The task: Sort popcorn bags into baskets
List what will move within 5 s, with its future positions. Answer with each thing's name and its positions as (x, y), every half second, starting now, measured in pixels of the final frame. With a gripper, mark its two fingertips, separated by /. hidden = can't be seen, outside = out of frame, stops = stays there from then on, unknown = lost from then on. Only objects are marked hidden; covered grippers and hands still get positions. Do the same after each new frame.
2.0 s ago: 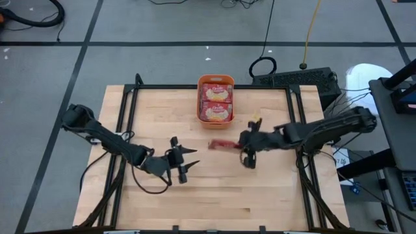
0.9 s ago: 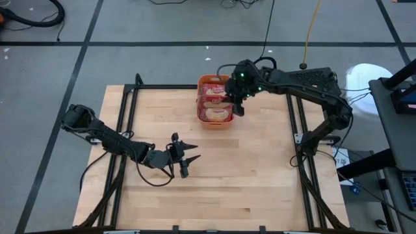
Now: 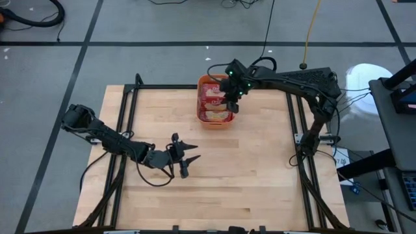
robot's left gripper: (198, 147)/(201, 156) (198, 148)/(201, 157) (198, 148)/(201, 157) (198, 148)/(201, 157) (198, 148)/(200, 157) (198, 147)/(200, 156) (198, 144)/(201, 152) (195, 134)/(199, 143) (191, 131)/(195, 139) (185, 138)/(186, 141) (183, 137)/(183, 137)
robot's right gripper: (221, 103)/(221, 102) (220, 105)/(220, 104) (221, 111)/(221, 110) (220, 114)/(220, 111) (218, 106)/(219, 101) (219, 109)/(219, 108) (222, 111)/(222, 111) (224, 109)/(224, 109) (237, 126)/(237, 126) (244, 134)/(244, 134) (248, 139)/(248, 139)

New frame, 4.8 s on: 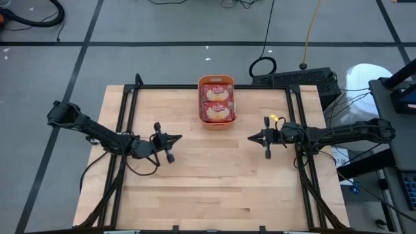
robot's left gripper: (182, 136)/(182, 136) (185, 142)/(185, 142) (178, 143)/(178, 143) (174, 143)/(174, 143) (167, 142)/(167, 142) (162, 140)/(162, 140) (164, 135)/(164, 135) stops
robot's right gripper: (247, 138)/(247, 138) (251, 141)/(251, 141) (254, 140)/(254, 140) (258, 142)/(258, 142) (260, 141)/(260, 141) (260, 139)/(260, 139) (260, 137)/(260, 137) stops

